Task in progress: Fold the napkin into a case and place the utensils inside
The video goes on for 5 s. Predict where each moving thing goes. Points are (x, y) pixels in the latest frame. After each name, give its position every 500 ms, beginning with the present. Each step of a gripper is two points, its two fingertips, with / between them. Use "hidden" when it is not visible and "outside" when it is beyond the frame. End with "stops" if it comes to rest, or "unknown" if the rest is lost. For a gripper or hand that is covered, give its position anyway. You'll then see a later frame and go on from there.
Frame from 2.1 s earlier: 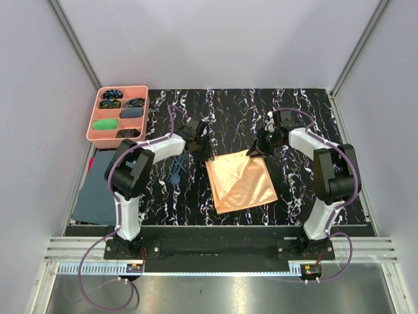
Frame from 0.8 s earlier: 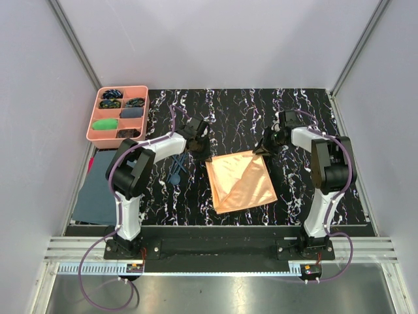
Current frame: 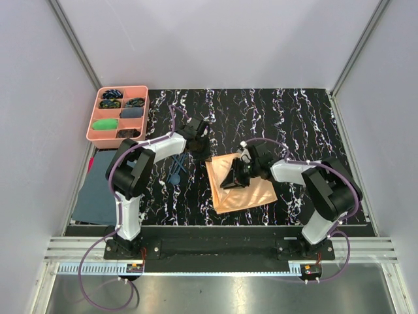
robot's left gripper: (210, 160)/(210, 160) (210, 160)/(210, 160) (209, 160)/(209, 160) (209, 160)/(209, 160) (209, 160)/(209, 160) (207, 159)/(207, 159) (197, 148)/(207, 145) (179, 162)/(188, 158) (179, 169)/(188, 165) (180, 173)/(191, 168) (182, 178)/(194, 171)
robot's right gripper: (221, 186)/(223, 187) (220, 199)/(221, 200) (216, 204)/(217, 205) (215, 202)/(217, 203) (214, 208)/(215, 209) (216, 203)/(222, 203) (213, 195)/(224, 194) (214, 203)/(222, 201) (217, 207)/(223, 205) (216, 208)/(224, 206) (222, 206)/(223, 206)

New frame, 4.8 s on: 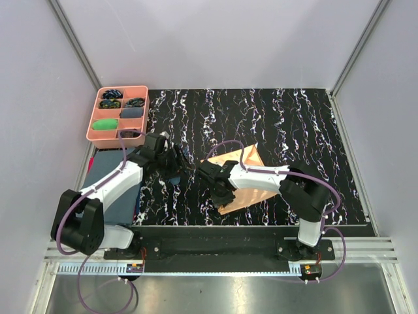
orange cloth napkin: (240, 179) (240, 179) (240, 179) (240, 177) (240, 176) (226, 169) (172, 155) (193, 179) (218, 179) (231, 171) (233, 167)
robot's left gripper: (180, 175)/(192, 168) (196, 180)/(208, 173) (201, 177)/(212, 170) (205, 172)/(211, 168) (211, 167)/(211, 167) (208, 152)/(208, 152) (176, 125)/(176, 125) (225, 167)/(225, 167) (243, 163)/(243, 163) (249, 145)/(260, 144) (220, 132)/(238, 129)
robot's right gripper: (220, 207)/(224, 206) (224, 206)/(224, 206) (223, 204)/(223, 204) (224, 201)/(224, 201) (224, 197)/(224, 197) (215, 192)/(215, 192) (174, 177)/(174, 177) (222, 208)/(222, 208) (238, 201)/(238, 201) (246, 208)/(260, 213) (259, 168)/(276, 173)

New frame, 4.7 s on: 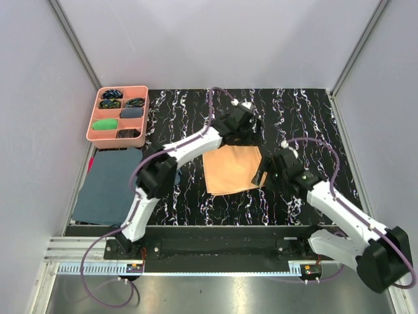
robot's left gripper: (242, 142)/(261, 142) (221, 140)/(230, 139) (228, 152)/(233, 151) (217, 145)/(224, 143) (211, 140)/(215, 138) (209, 144)/(210, 144) (218, 145)/(227, 143) (258, 181)/(264, 183) (259, 183)/(267, 185) (258, 187)/(262, 188) (259, 188)/(260, 188)
robot's right gripper: (253, 181)/(271, 187) (259, 167)/(271, 170) (262, 169)/(272, 172) (257, 169)/(270, 176) (255, 142)/(265, 146) (261, 144)/(261, 144) (263, 157)/(273, 162) (267, 183)/(270, 184) (266, 185)/(266, 185) (264, 187)/(264, 187) (263, 187)/(263, 187)

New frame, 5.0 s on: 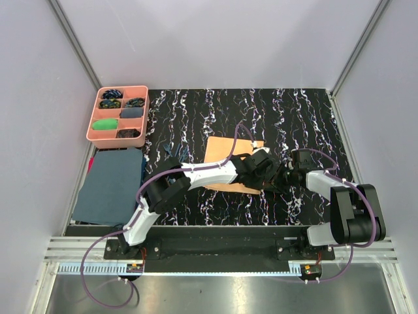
orange cloth napkin: (234, 165) (234, 165) (234, 165) (235, 166) (235, 166) (235, 166) (236, 166) (238, 166) (239, 166) (243, 169) (246, 171)
robot's left gripper: (259, 188)/(260, 188) (257, 189)/(260, 190) (258, 190)/(258, 190) (264, 188)/(264, 188) (258, 189)/(264, 190) (239, 169)/(239, 169) (220, 171)/(220, 171) (209, 169)/(210, 169) (201, 169)/(204, 168) (198, 170)/(202, 169) (188, 165)/(194, 163)
robot's right gripper: (263, 187)/(263, 187) (263, 187)/(263, 187) (263, 188)/(263, 188) (262, 189)/(262, 189) (265, 186)/(268, 188) (263, 181)/(265, 182) (262, 190)/(263, 190) (267, 167)/(274, 171) (237, 172)/(245, 174) (246, 179)/(257, 181) (222, 170)/(237, 168)

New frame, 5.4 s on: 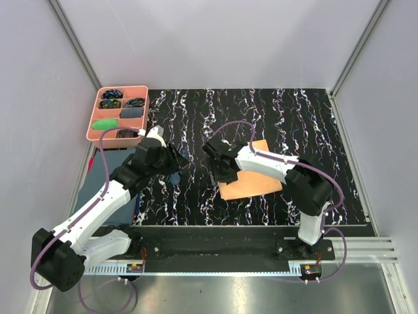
robot's left gripper: (182, 164)/(188, 162) (182, 167)/(188, 165) (182, 167)/(189, 165) (182, 168)/(190, 165) (196, 169)/(206, 164) (204, 165)/(217, 158) (207, 164)/(218, 158) (214, 162)/(219, 159) (215, 162)/(215, 162) (222, 158)/(222, 158) (198, 160)/(215, 155)
robot's right gripper: (215, 185)/(226, 183) (217, 191)/(225, 189) (221, 192)/(225, 191) (223, 190)/(223, 190) (221, 188)/(221, 188) (223, 186)/(223, 186) (223, 184)/(223, 184) (224, 183)/(224, 183) (222, 191)/(222, 191) (228, 191)/(232, 192) (218, 184)/(228, 186)

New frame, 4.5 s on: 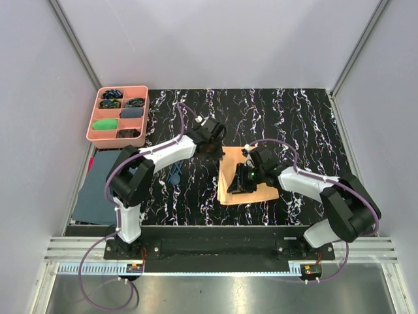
orange cloth napkin: (248, 175) (246, 175) (244, 175) (244, 175) (244, 175) (244, 175) (243, 175) (242, 175) (240, 176) stops
robot's left gripper: (222, 158)/(222, 158) (198, 160)/(215, 155) (183, 158)/(199, 151) (182, 164)/(198, 157) (179, 164)/(194, 157) (178, 167)/(194, 159) (194, 175)/(209, 168) (193, 169)/(208, 161) (175, 164)/(189, 154) (174, 166)/(188, 157) (179, 174)/(194, 165)
robot's right gripper: (228, 191)/(232, 192) (218, 184)/(228, 186) (214, 191)/(224, 191) (214, 195)/(224, 194) (215, 198)/(223, 197) (218, 197)/(218, 197) (217, 192)/(217, 192) (210, 191)/(223, 191) (208, 179)/(220, 179) (210, 182)/(216, 181) (213, 182)/(213, 182)

